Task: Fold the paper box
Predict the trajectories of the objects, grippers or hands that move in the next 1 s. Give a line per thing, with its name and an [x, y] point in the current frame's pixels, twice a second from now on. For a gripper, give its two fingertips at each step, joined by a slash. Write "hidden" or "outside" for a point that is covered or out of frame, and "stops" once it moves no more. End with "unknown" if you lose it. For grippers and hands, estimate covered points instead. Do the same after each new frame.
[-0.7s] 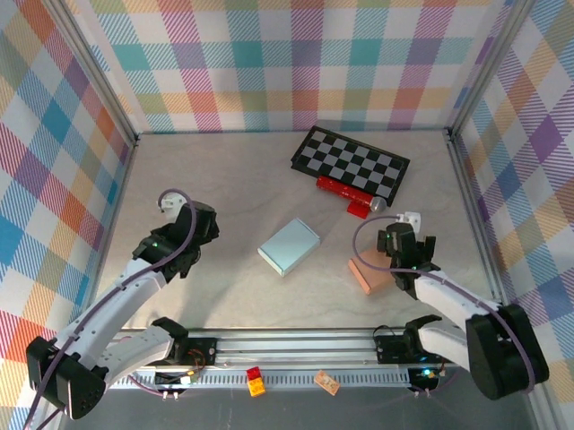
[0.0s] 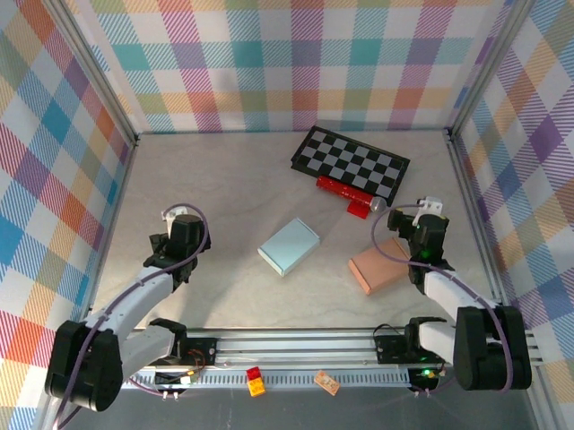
robot's left gripper: [162, 236]/[195, 229] [177, 223]/[207, 218] [178, 215]/[208, 211]

